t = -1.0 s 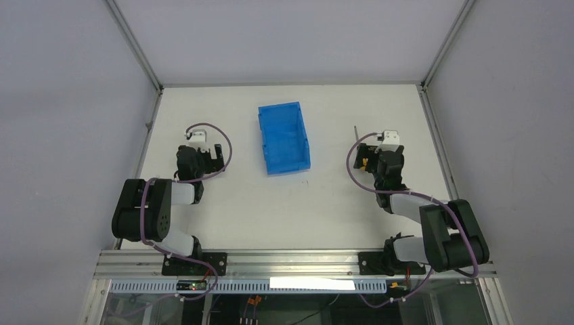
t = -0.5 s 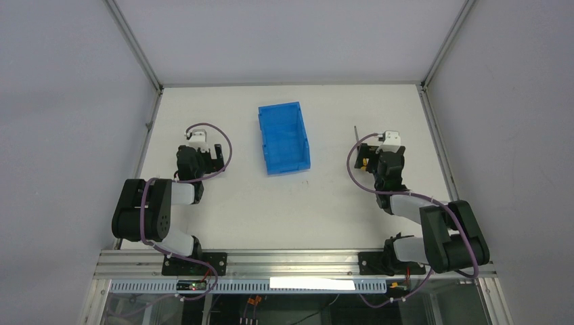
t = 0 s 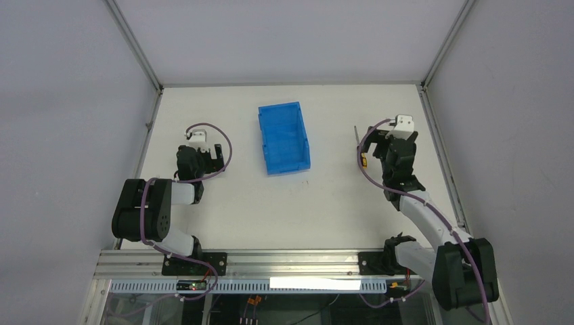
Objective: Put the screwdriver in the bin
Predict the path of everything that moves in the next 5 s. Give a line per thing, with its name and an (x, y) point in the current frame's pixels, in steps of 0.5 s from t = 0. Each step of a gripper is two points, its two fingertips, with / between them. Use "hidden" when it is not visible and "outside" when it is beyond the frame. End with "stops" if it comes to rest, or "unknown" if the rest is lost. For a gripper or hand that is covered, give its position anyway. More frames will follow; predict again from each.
yellow and black screwdriver: (360, 149) (360, 149) (360, 149) (360, 149) (360, 149) (360, 149) (360, 149) (360, 149) (367, 123) (377, 100) (351, 97)
right gripper: (363, 152)/(376, 156) (376, 122)/(393, 127) (385, 111)/(402, 116) (371, 108)/(387, 112) (359, 114)/(374, 117) (351, 140)/(363, 141) (352, 155)/(364, 156) (358, 156)/(363, 156) (365, 133)/(370, 133) (374, 113)/(380, 113) (348, 111)/(355, 110)

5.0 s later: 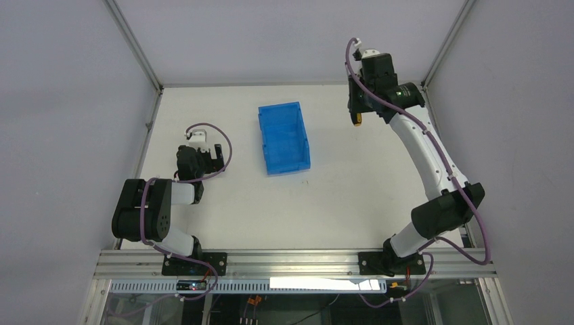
yellow and black screwdriver: (353, 97) (316, 99) (293, 105) (285, 124) (285, 136) (286, 141) stops
right gripper: (351, 110)/(358, 110) (316, 113)/(322, 111) (294, 117)/(300, 116) (286, 135)/(292, 132) (285, 145)/(292, 142) (283, 148)/(293, 144) (278, 141)/(290, 136) (274, 125)/(288, 120) (283, 114)/(298, 110) (321, 103)/(338, 102) (362, 96)/(379, 97)

